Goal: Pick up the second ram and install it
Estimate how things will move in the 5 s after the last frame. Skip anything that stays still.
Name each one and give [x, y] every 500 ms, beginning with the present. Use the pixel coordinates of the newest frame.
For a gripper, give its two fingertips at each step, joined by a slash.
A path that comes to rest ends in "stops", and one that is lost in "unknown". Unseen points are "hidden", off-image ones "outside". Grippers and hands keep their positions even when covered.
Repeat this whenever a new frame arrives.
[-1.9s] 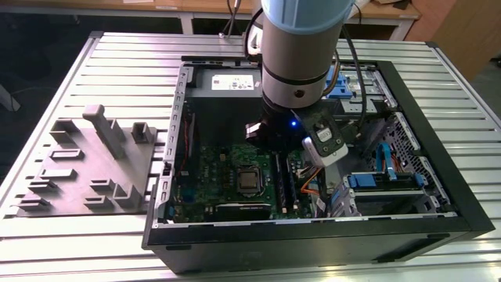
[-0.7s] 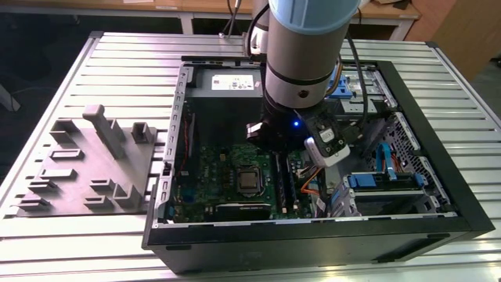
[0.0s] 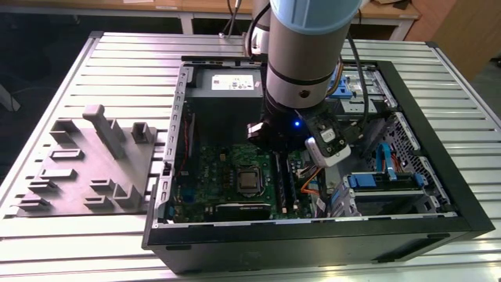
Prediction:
gripper: [283, 160]/[283, 160] [283, 160]/[283, 160] [283, 157]/[282, 157] [282, 153]/[282, 153] [281, 148]/[281, 148] stops

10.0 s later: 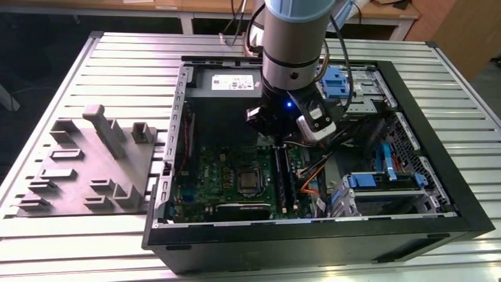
gripper: [279, 145]/[279, 145] [279, 145]/[279, 145] [280, 149]/[280, 149] [281, 156]/[281, 156] [282, 162]/[282, 162] [283, 168]/[282, 168] [283, 174]/[283, 174] [284, 180]/[284, 180] stops

